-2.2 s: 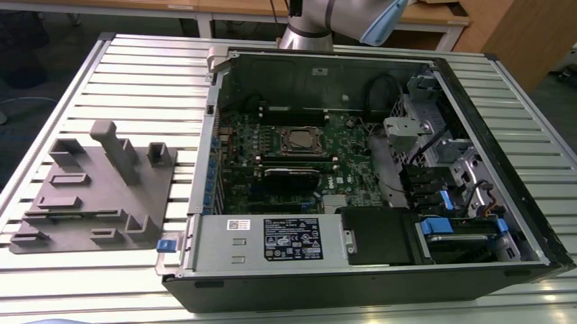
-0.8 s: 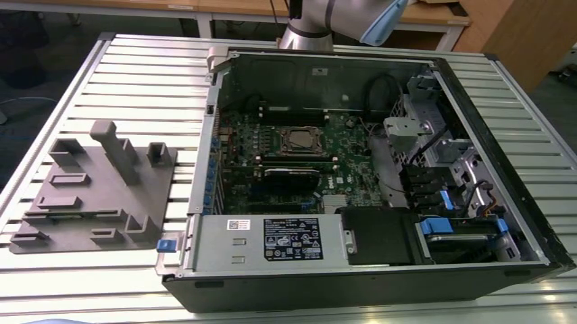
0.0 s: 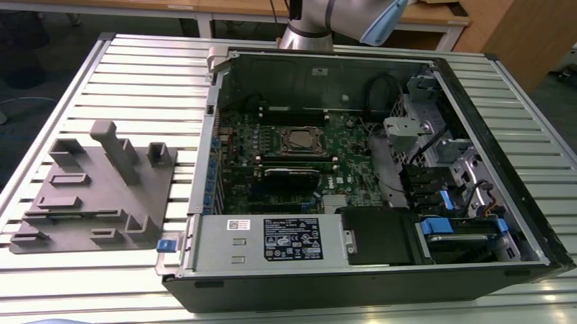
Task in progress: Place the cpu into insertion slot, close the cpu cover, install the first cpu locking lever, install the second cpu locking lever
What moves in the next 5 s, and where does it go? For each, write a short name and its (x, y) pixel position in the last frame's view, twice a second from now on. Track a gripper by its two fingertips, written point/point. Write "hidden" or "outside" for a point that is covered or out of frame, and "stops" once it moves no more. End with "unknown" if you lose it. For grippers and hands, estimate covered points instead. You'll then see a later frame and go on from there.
gripper: (297, 15)/(297, 15) (297, 17)/(297, 17) (297, 20)/(296, 20) (296, 26)/(296, 26) (296, 32)/(295, 32) (295, 37)/(295, 37) (295, 38)/(295, 38) (295, 38)/(295, 38) (295, 38)/(295, 38) (294, 42)/(294, 42) (293, 48)/(293, 48)

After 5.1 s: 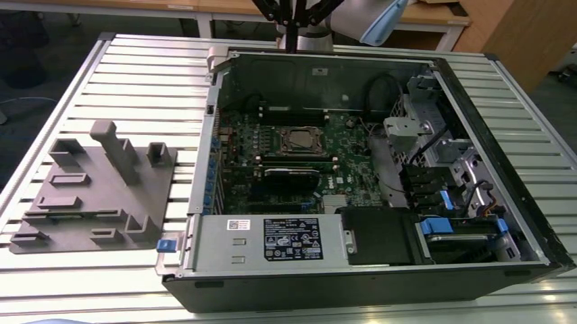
gripper: (293, 49)/(292, 49) (292, 55)/(291, 55) (290, 60)/(290, 60) (289, 66)/(288, 66) (288, 71)/(287, 71) (286, 76)/(286, 76) (286, 77)/(285, 77) (286, 77)/(285, 77) (286, 78)/(285, 78) (285, 82)/(285, 82) (285, 86)/(285, 86)

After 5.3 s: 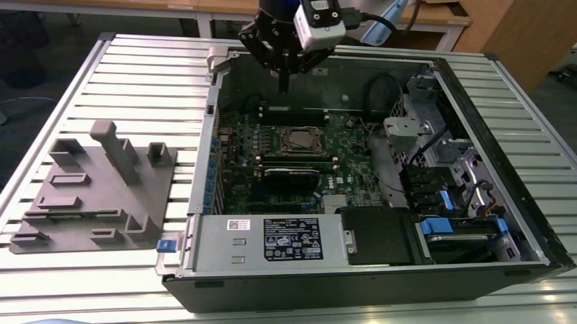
gripper: (285, 89)/(284, 89) (284, 94)/(284, 94) (284, 96)/(284, 96) (284, 97)/(284, 97) (284, 102)/(283, 101) (283, 106)/(283, 106) (283, 110)/(283, 110) (283, 114)/(282, 114) stops

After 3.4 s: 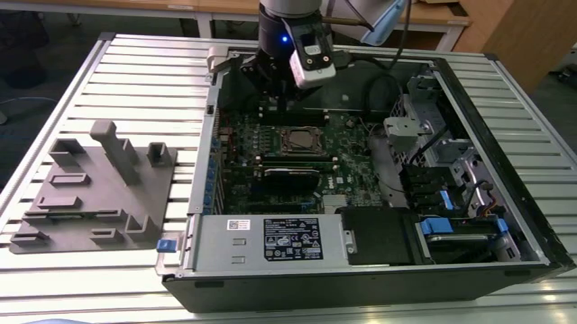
gripper: (283, 113)/(282, 113) (282, 117)/(282, 117) (282, 117)/(282, 117) (283, 117)/(283, 117) (287, 118)/(287, 118) (294, 118)/(293, 118) (298, 118)/(298, 118) stops

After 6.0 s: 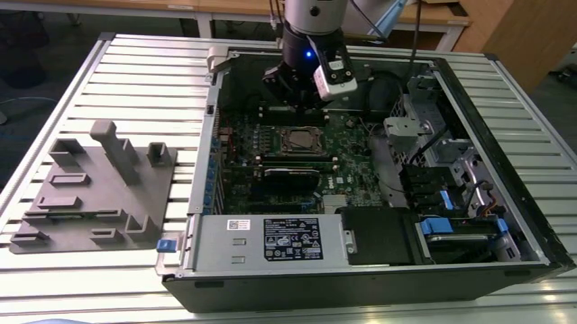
gripper: (300, 120)/(300, 120) (302, 121)/(302, 121) (303, 122)/(303, 121) (303, 124)/(303, 124) (303, 128)/(303, 128) (303, 132)/(302, 132) (302, 134)/(301, 134) (301, 137)/(300, 137) (300, 141)/(300, 141) (296, 142)/(295, 142) (294, 143)/(294, 143)

